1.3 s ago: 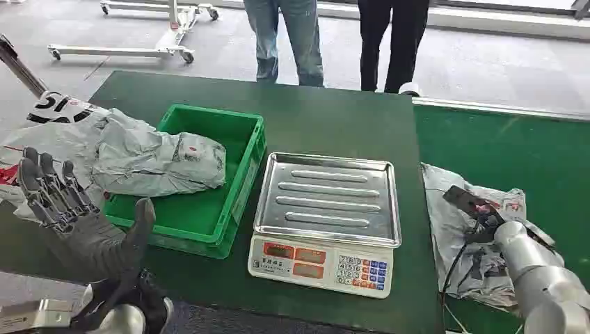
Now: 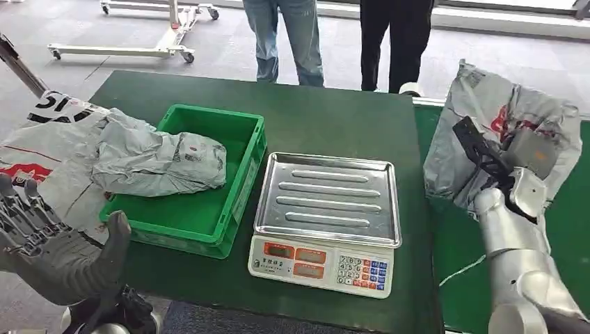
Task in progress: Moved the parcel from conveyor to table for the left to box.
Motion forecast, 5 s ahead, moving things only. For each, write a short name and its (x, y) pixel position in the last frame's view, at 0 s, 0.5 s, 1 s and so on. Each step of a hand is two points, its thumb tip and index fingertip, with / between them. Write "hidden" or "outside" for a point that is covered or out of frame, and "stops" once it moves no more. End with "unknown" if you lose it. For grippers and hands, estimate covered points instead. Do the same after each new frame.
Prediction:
gray plastic parcel with red print: (502, 138) (452, 104) (381, 88) (369, 106) (329, 154) (327, 160) (325, 167) (325, 168) (325, 168) (325, 167) (328, 163)
left robot hand: (118, 213)/(31, 183) (125, 207)/(43, 176) (136, 198)/(57, 164) (134, 196)/(53, 162) (141, 190)/(64, 154) (141, 193)/(63, 159) (140, 195)/(63, 163) (208, 193)/(138, 145) (285, 197)/(250, 141) (343, 209)/(352, 157) (345, 226)/(363, 197)
right robot hand: (499, 148)/(512, 128) (442, 143)/(454, 120) (381, 152)/(392, 125) (373, 135)/(391, 111) (328, 166)/(336, 141) (319, 164)/(327, 129) (310, 163)/(318, 116) (447, 129)/(498, 144) outside outside outside

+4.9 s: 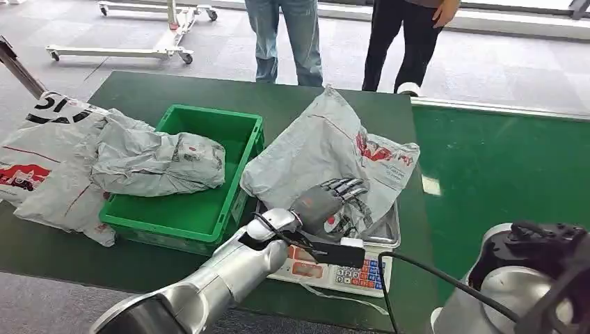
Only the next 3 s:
gray plastic parcel with red print: (327, 164) (322, 155) (269, 123) (190, 108) (154, 150) (157, 157) (159, 163)
left robot hand: (343, 226)/(367, 189) (338, 206)/(344, 189) (280, 149)/(280, 131) (221, 116)/(213, 101) (234, 142)/(230, 120) (198, 129)/(148, 105) (162, 117)/(67, 90)

